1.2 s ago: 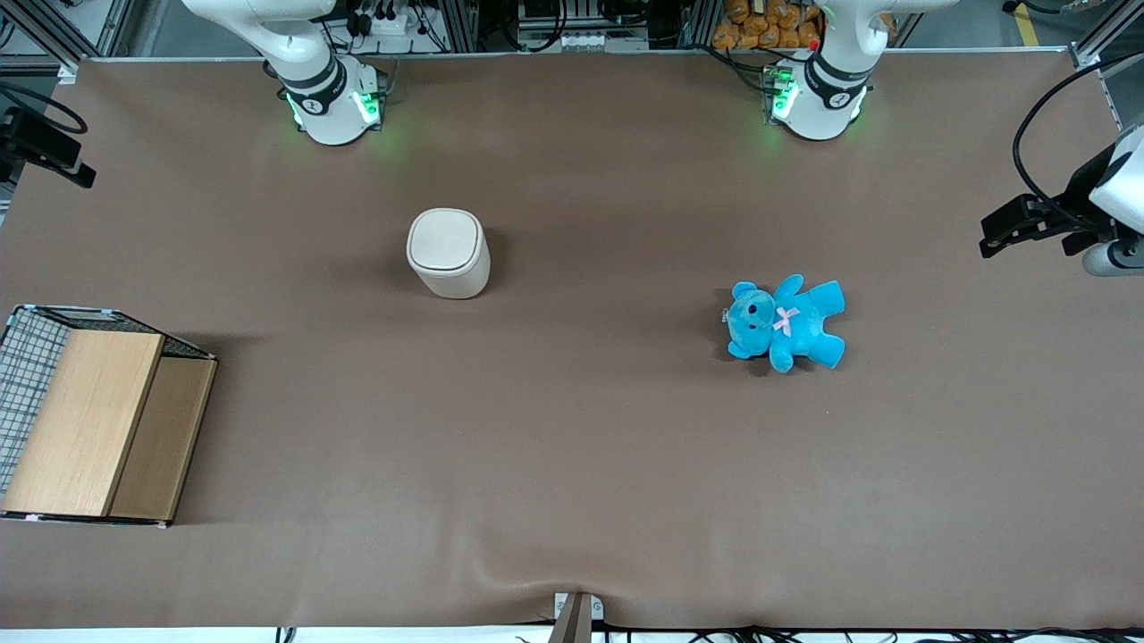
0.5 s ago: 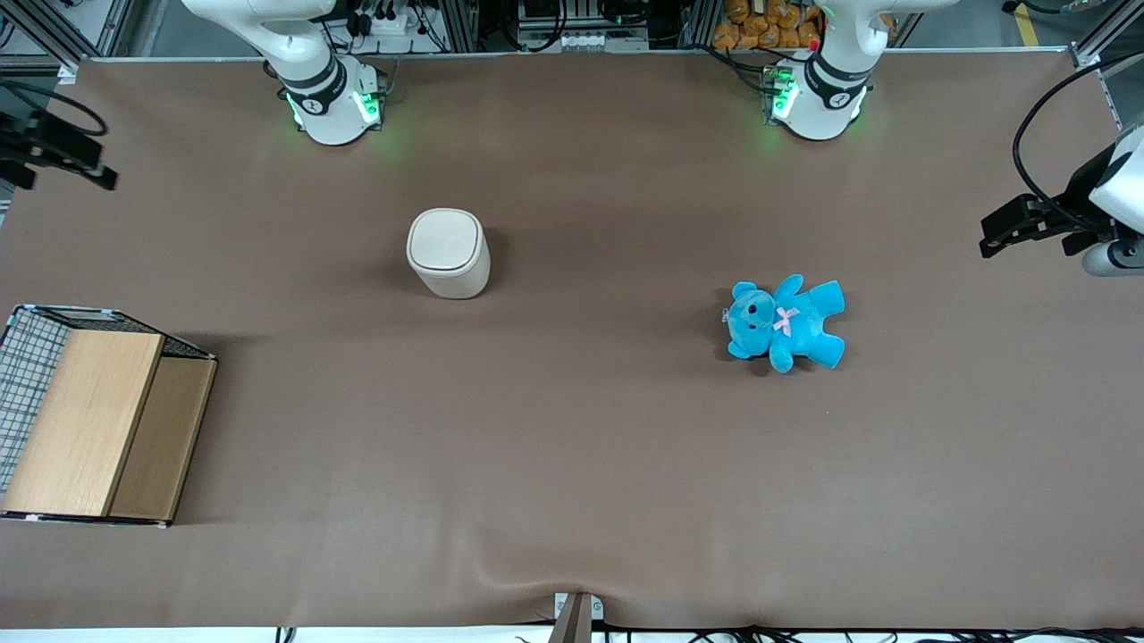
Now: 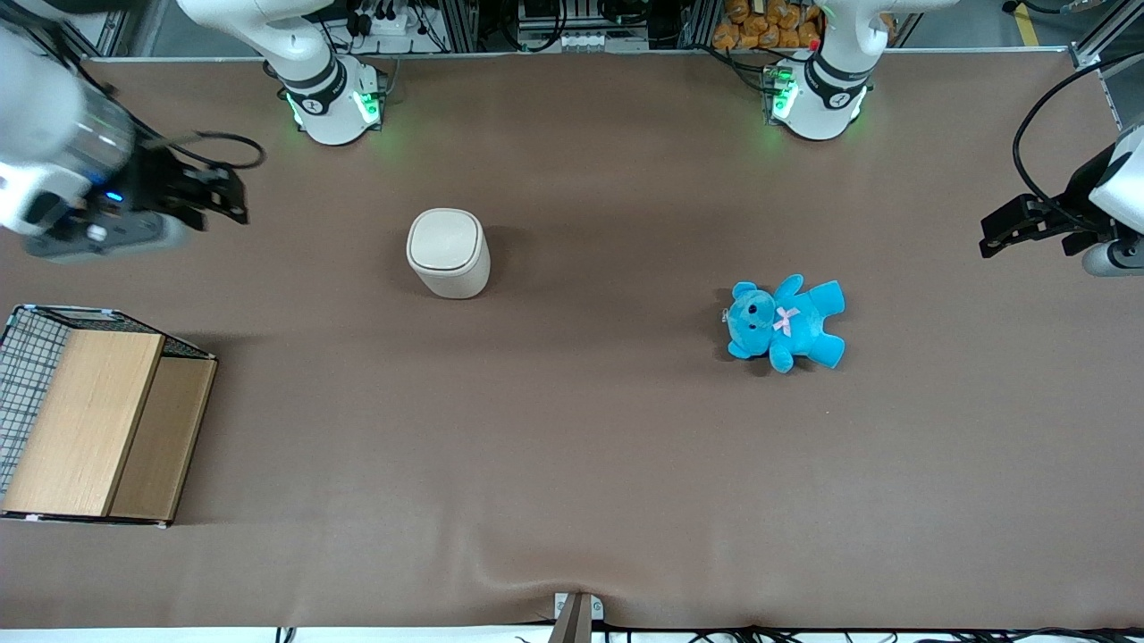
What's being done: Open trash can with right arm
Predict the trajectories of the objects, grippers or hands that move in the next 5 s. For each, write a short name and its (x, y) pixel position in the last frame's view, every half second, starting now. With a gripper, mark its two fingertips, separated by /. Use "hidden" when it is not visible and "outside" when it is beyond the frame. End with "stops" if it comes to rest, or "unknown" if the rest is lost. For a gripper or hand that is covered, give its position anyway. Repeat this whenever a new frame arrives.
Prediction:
gripper: (202, 222)/(244, 216) (340, 241)/(340, 241) (374, 257)/(375, 257) (420, 239)/(420, 239) (437, 235)/(438, 235) (417, 225)/(417, 225) (271, 248)/(313, 252) (109, 232)/(177, 234) (30, 193)/(104, 201) stops

